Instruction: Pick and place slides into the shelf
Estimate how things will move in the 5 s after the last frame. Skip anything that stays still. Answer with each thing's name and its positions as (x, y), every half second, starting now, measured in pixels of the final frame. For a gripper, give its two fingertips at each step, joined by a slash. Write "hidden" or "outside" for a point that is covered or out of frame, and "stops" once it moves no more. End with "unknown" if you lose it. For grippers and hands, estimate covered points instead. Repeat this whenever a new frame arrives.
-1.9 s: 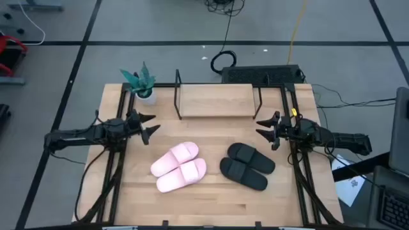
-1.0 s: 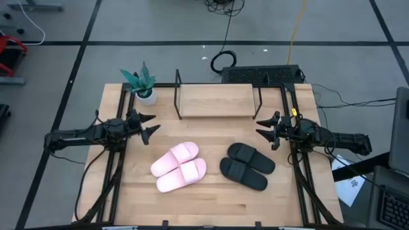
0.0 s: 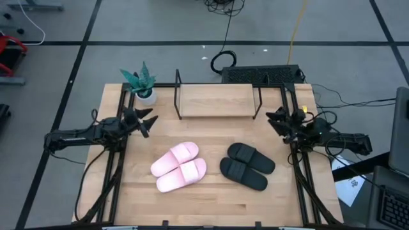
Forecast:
pink slide: (175, 158) (175, 158) (175, 158) (175, 158) (175, 158) (175, 157) (178, 152) (188, 130) (194, 111) (198, 95) (194, 94)
robot's left gripper: (153, 110)/(158, 117) (155, 113)/(155, 120) (158, 125)/(154, 133) (168, 158)/(167, 170) (174, 153)/(170, 165) (178, 150)/(176, 156) (176, 150)/(176, 150) (184, 118)/(184, 118) (200, 95)/(200, 95) (195, 85)/(195, 85) (191, 84)/(191, 84)
robot's right gripper: (266, 121)/(264, 115) (264, 126)/(260, 119) (245, 136)/(243, 128) (252, 119)/(252, 109) (255, 116)/(255, 106) (253, 117)/(253, 107) (253, 117)/(253, 108) (252, 111)/(254, 102) (278, 86)/(281, 78) (288, 81)/(292, 73) (287, 82)/(291, 74)

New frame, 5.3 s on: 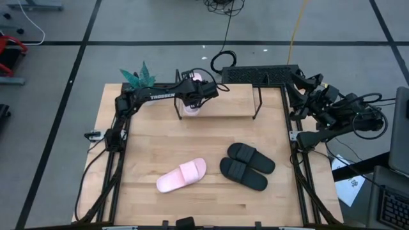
robot's left gripper: (190, 85)/(190, 85) (185, 90)/(185, 90) (189, 90)/(189, 90) (189, 92)/(189, 93) (189, 92)/(190, 95) (190, 90)/(191, 97) (190, 95)/(191, 104) (186, 137)/(183, 146) (180, 165)/(176, 173) (182, 166)/(178, 174) (189, 164)/(185, 169)
robot's right gripper: (287, 82)/(291, 75) (286, 83)/(290, 75) (286, 83)/(290, 75) (286, 83)/(290, 75) (284, 84)/(288, 76) (281, 85)/(285, 77) (281, 84)/(285, 77) (282, 82)/(287, 75) (280, 83)/(282, 77) (270, 87)/(273, 81) (268, 88)/(271, 82)

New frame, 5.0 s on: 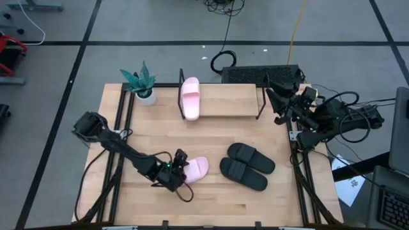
pink slide: (185, 173) (188, 170) (206, 118) (216, 91) (215, 90) (211, 95) (209, 98) stops
robot's left gripper: (188, 164)/(185, 169) (192, 160)/(192, 160) (204, 96)/(204, 96) (213, 81)/(213, 81) (207, 79)/(207, 79) (206, 85)/(206, 85) (204, 88)/(204, 88) (203, 87)/(204, 88) (203, 87)/(204, 89) stops
robot's right gripper: (268, 88)/(271, 82) (268, 91)/(270, 84) (289, 78)/(288, 72) (303, 72)/(304, 65) (301, 72)/(305, 65) (301, 72)/(305, 65) (300, 73)/(305, 65) (297, 74)/(302, 66) (297, 74)/(301, 66) (294, 76)/(298, 68) (293, 76)/(297, 68)

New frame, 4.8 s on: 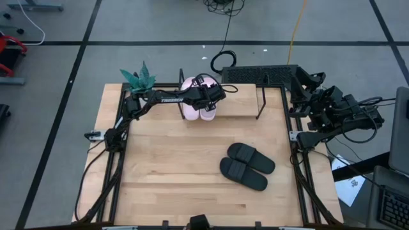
black slide: (251, 158) (251, 158) (251, 158) (251, 158) (251, 158) (251, 158) (251, 158) (250, 157) (246, 153) (241, 148) (241, 148)
robot's left gripper: (205, 90)/(206, 92) (203, 88)/(206, 93) (205, 86)/(207, 93) (202, 95)/(204, 102) (174, 122)/(177, 131) stops
robot's right gripper: (293, 76)/(297, 68) (293, 76)/(297, 68) (291, 77)/(295, 69) (274, 89)/(278, 81) (250, 138)/(251, 128) (263, 158)/(260, 150) (257, 160)/(254, 153) (250, 157)/(247, 150) (246, 153)/(244, 149) (242, 137)/(242, 137) (250, 153)/(249, 150)

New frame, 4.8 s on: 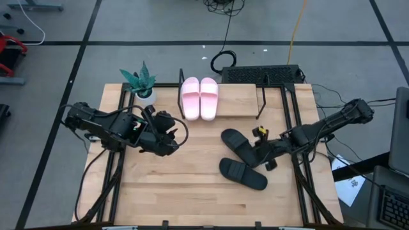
black slide: (241, 148) (241, 148) (239, 144) (237, 141) (237, 139) (239, 138) (241, 127) (243, 105) (244, 96) (247, 97) (250, 99)
robot's left gripper: (172, 121)/(177, 129) (172, 120)/(177, 128) (172, 120)/(177, 128) (172, 120)/(177, 128) (172, 120)/(177, 128) (172, 120)/(177, 128) (172, 120)/(177, 128) (172, 116)/(177, 124) (172, 108)/(176, 117) stops
robot's right gripper: (250, 150)/(250, 149) (246, 154)/(243, 147) (241, 145)/(238, 139) (237, 134)/(236, 134) (237, 133)/(237, 133) (239, 134)/(239, 134) (242, 118)/(242, 118) (245, 91)/(245, 91) (243, 89)/(243, 89) (249, 89)/(249, 89) (250, 92)/(250, 92)

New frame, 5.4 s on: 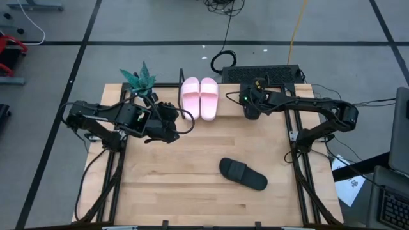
black slide: (243, 174) (243, 174) (243, 174) (243, 174) (243, 174) (243, 174) (243, 174) (243, 174) (243, 174) (240, 172) (236, 169)
robot's right gripper: (252, 91)/(252, 91) (251, 92)/(251, 92) (251, 93)/(251, 93) (253, 96)/(253, 95) (252, 99)/(253, 93) (249, 101)/(250, 94) (247, 112)/(247, 105) (254, 170)/(250, 163) (247, 177)/(243, 172) (241, 174)/(237, 169) (235, 164)/(235, 163)

